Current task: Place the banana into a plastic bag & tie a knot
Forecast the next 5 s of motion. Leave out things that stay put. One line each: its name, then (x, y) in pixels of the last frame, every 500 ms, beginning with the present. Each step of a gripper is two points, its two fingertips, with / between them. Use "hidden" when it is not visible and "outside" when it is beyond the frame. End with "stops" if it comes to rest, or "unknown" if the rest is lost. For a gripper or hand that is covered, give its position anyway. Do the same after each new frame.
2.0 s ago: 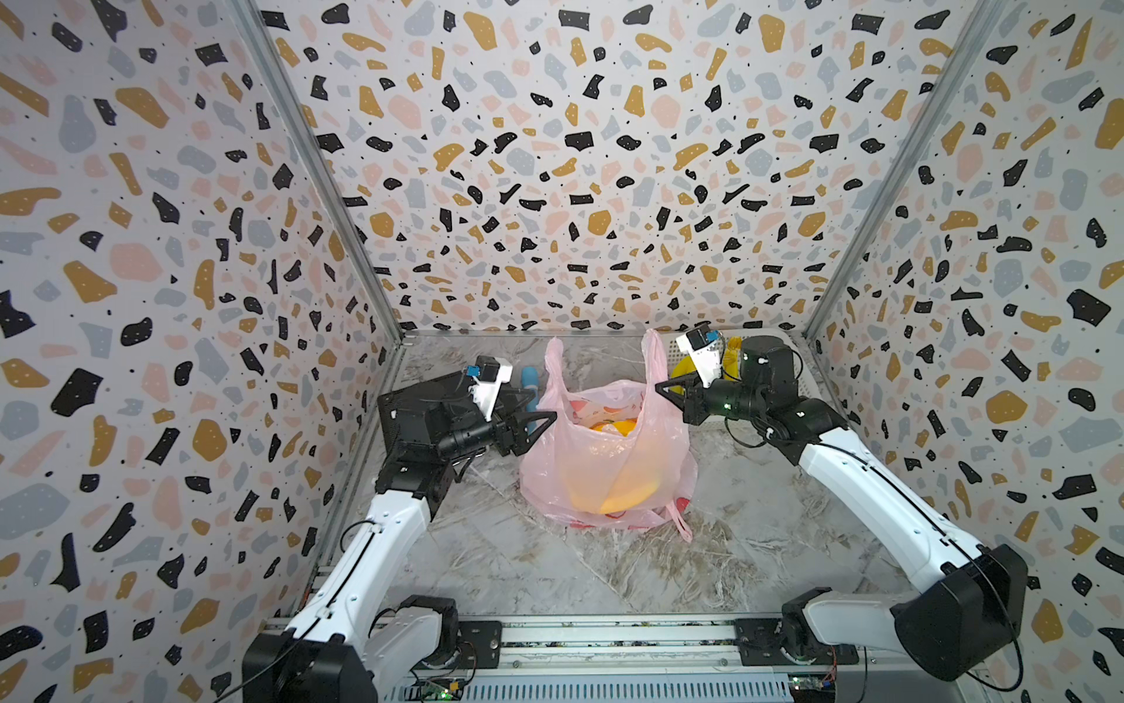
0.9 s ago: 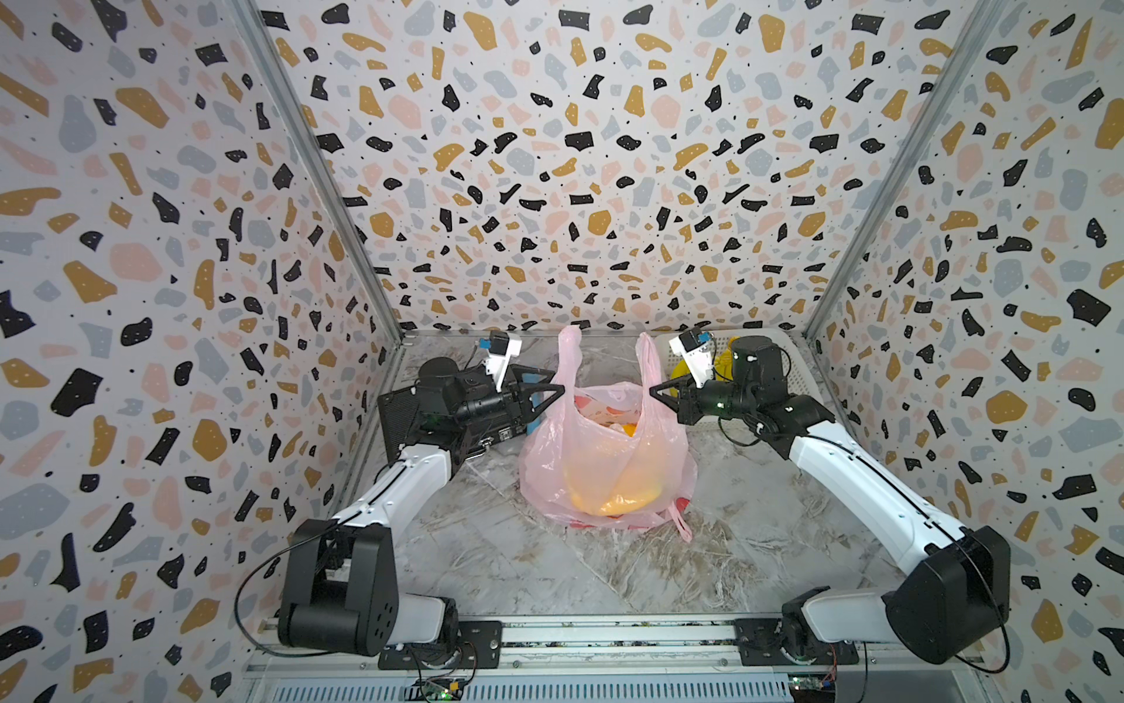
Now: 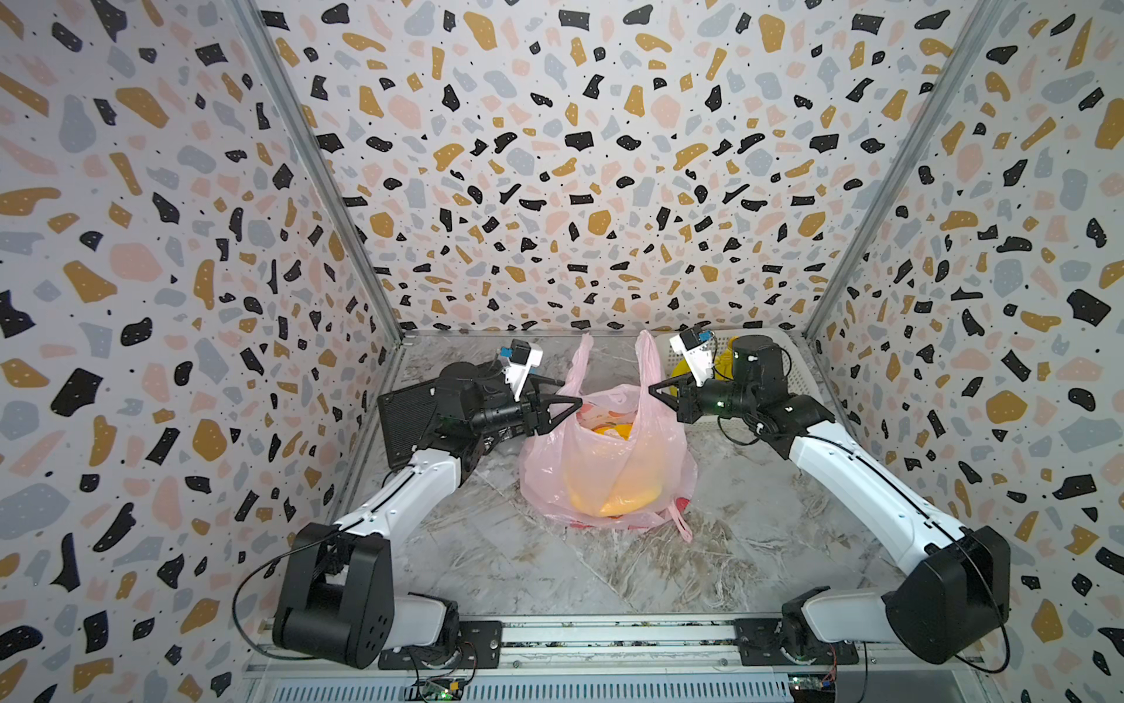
pink plastic bag holding banana: (608, 445) (608, 443) (619, 409) (606, 457) stops
yellow banana: (616, 469) (616, 469) (636, 430) (622, 468) stops
robot's left gripper: (571, 387)/(580, 402) (577, 392)/(578, 392) (571, 376)/(572, 376) (586, 426)/(586, 426) (590, 433)/(598, 444) (588, 427)/(602, 450) (596, 416)/(609, 440) (605, 414)/(614, 433) (612, 425)/(613, 427) stops
robot's right gripper: (650, 389)/(650, 389) (654, 387)/(654, 387) (664, 351)/(664, 350) (634, 430)/(635, 429) (627, 439)/(627, 439) (623, 433)/(623, 432) (622, 439)/(622, 439) (623, 440)/(623, 439) (622, 439)/(622, 439) (621, 436)/(629, 415) (629, 383)/(639, 372)

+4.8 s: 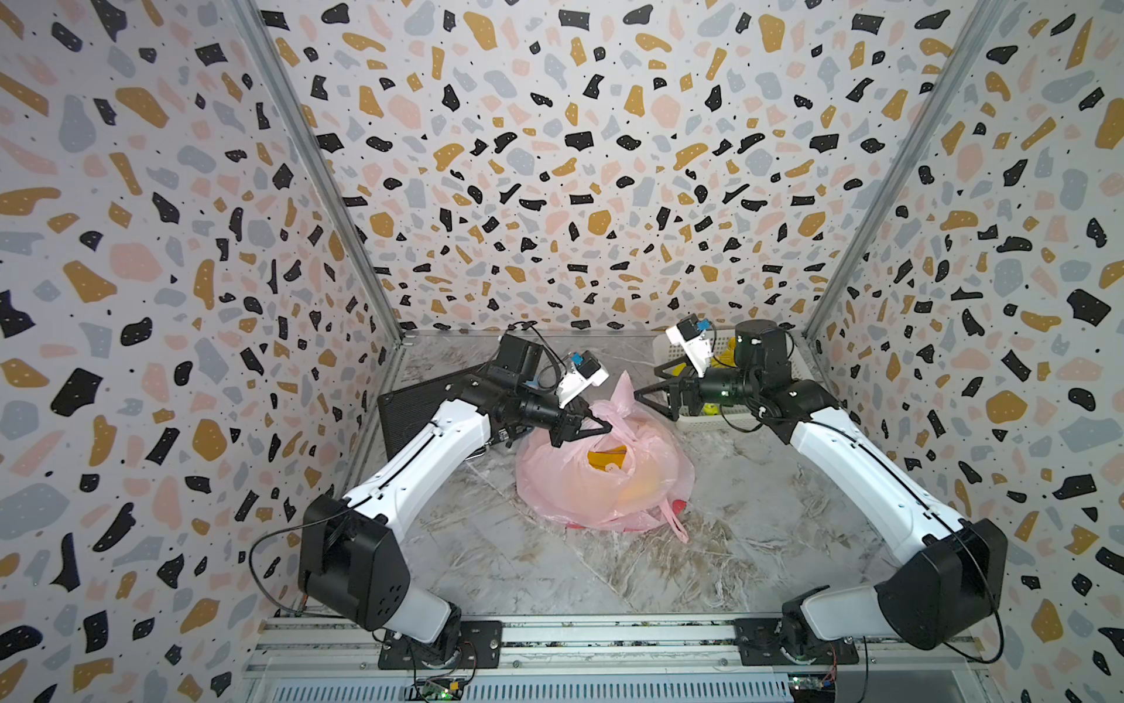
robot's left gripper: (611, 429)/(611, 430) (611, 431)/(612, 431) (610, 423)/(614, 438) (609, 416)/(618, 437) (613, 410)/(624, 433) (603, 411)/(627, 430) (596, 402)/(627, 420) (593, 406)/(628, 422) (587, 407)/(625, 419) (596, 415)/(623, 429) (594, 418)/(606, 425)
robot's right gripper: (634, 396)/(652, 374) (620, 387)/(624, 379) (620, 387)/(620, 387) stops

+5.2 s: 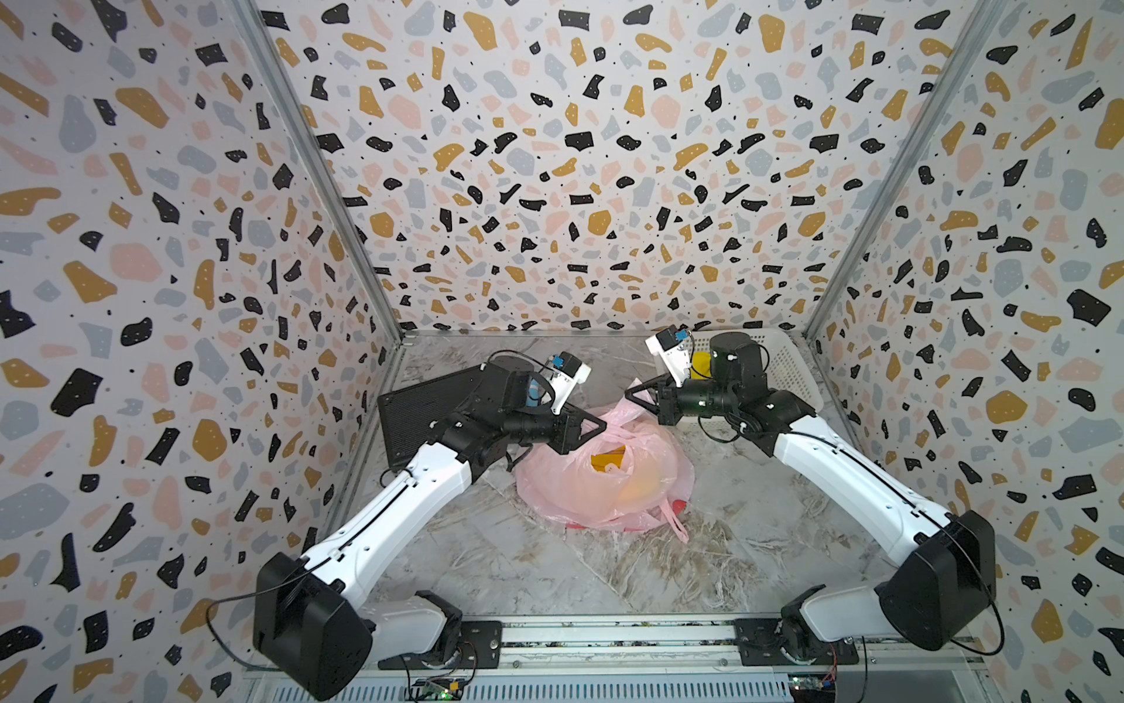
robot's right gripper: (625, 394)/(625, 394) (625, 394)/(625, 394) (625, 394)/(625, 394) (622, 429)/(622, 428) (646, 414)/(671, 390) (686, 375)/(728, 378) (664, 361)/(686, 368) (630, 389)/(638, 389) (617, 418)/(624, 413) (615, 428)/(623, 418) (616, 441)/(628, 423)

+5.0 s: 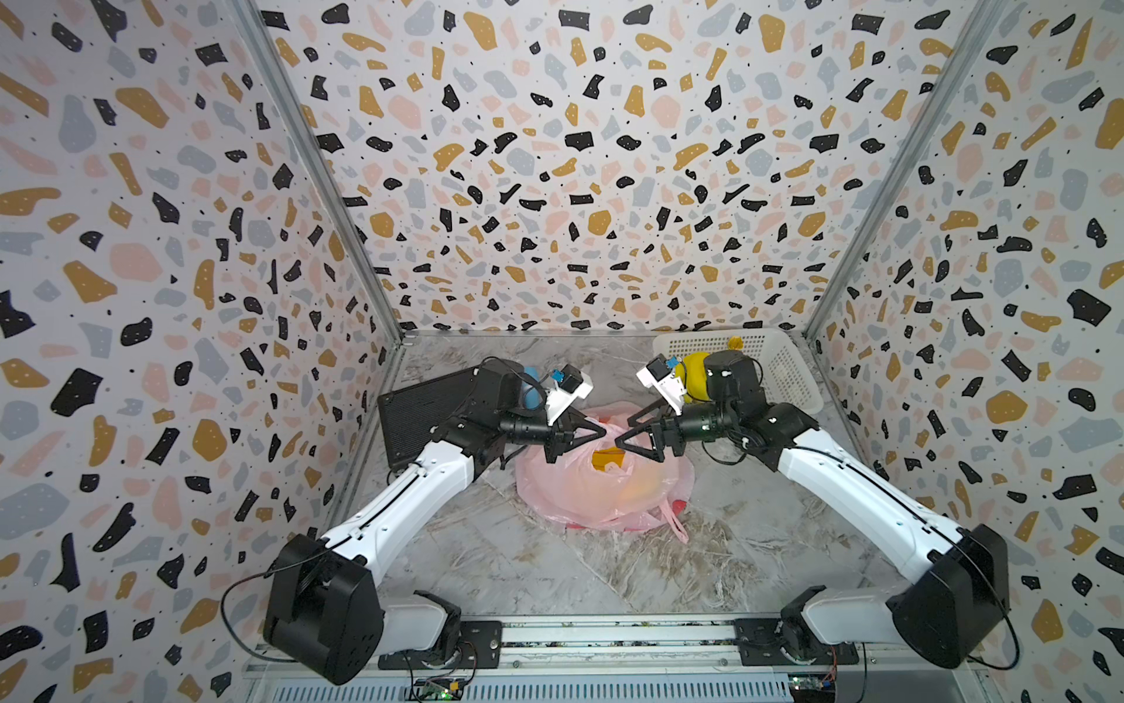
robot's left gripper: (605, 432)/(605, 432) (604, 431)/(604, 431) (605, 430)/(605, 430) (605, 429)/(605, 430) (606, 428)/(606, 429) (606, 431)/(606, 431) (604, 434)/(605, 435) (604, 436)/(604, 437) (603, 437)/(603, 438) (600, 437)/(601, 439) (558, 390)/(576, 410)
robot's right gripper: (616, 441)/(628, 423) (649, 392)/(668, 386) (672, 379)/(699, 384) (637, 395)/(652, 397) (622, 401)/(628, 397) (612, 424)/(615, 413) (605, 442)/(608, 434) (603, 448)/(610, 436) (601, 449)/(606, 438) (597, 444)/(597, 443) (601, 435)/(601, 434)

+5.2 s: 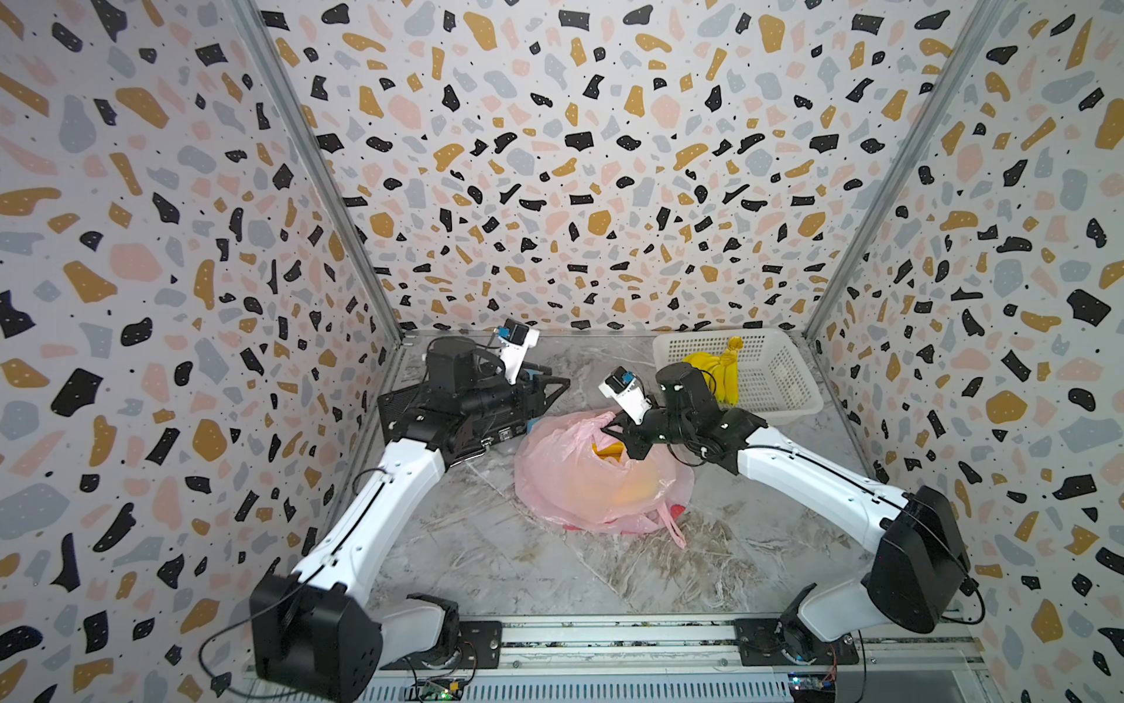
pink plastic bag holding banana: (601, 469) (597, 466) (594, 462) (591, 461) (586, 465) (577, 470) (571, 471) stops
yellow banana: (622, 475) (620, 473) (619, 474) (617, 472) (614, 471) (605, 473) (594, 475) stops
robot's left gripper: (553, 372)/(569, 384) (576, 406)/(588, 414) (579, 411)/(593, 422) (576, 413)/(591, 428) (567, 429)/(587, 439) (525, 428)/(555, 435) (541, 419)/(558, 425) (558, 421)/(567, 424) (565, 418)/(567, 419) (559, 419)/(560, 419) (556, 421)/(557, 421)
robot's right gripper: (600, 428)/(600, 428) (601, 411)/(602, 410) (599, 400)/(600, 400) (590, 394)/(591, 393) (578, 398)/(578, 398) (571, 401)/(571, 401) (570, 403)/(570, 403) (569, 405)/(569, 404) (568, 406)/(568, 406) (567, 415)/(570, 409) (597, 439)/(606, 422)

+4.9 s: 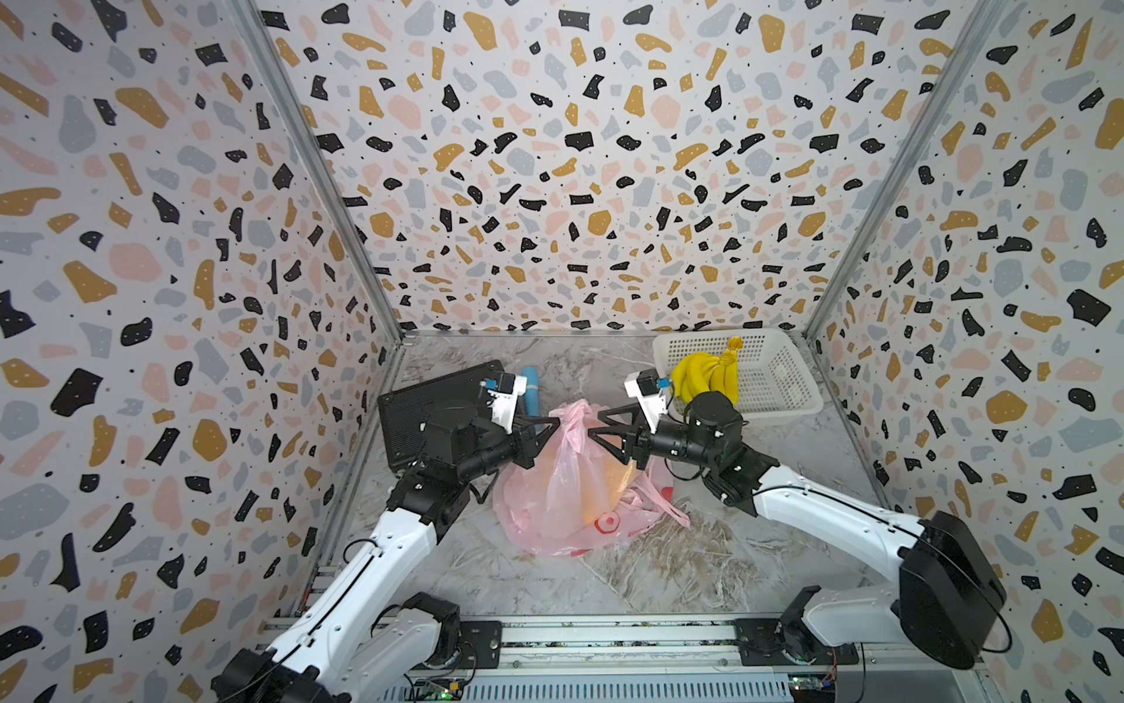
pink plastic bag holding banana: (567, 475) (567, 475) (567, 475) (566, 476) (565, 479) (567, 488) (570, 475) (572, 428) (580, 388) (586, 351) (578, 353)
yellow banana: (594, 480) (594, 480) (593, 480) (592, 481) (589, 484) (581, 492) (578, 485) (588, 446) (596, 408) (594, 365) (585, 364)
robot's left gripper: (557, 420)/(557, 421) (556, 421)/(556, 421) (555, 420)/(556, 420) (554, 420)/(555, 420) (535, 411)/(536, 411) (504, 415)/(505, 414) (501, 414)/(502, 413) (484, 328)/(485, 327) (500, 305)/(501, 305) (514, 284)/(514, 284) (519, 322)/(519, 322)
robot's right gripper: (588, 431)/(597, 416) (593, 463)/(602, 442) (570, 456)/(583, 436) (570, 440)/(575, 433) (606, 447)/(606, 446) (651, 483)/(652, 483) (658, 485)/(658, 485) (658, 432)/(658, 431) (666, 373)/(666, 373) (646, 328)/(647, 328) (632, 354)/(633, 354)

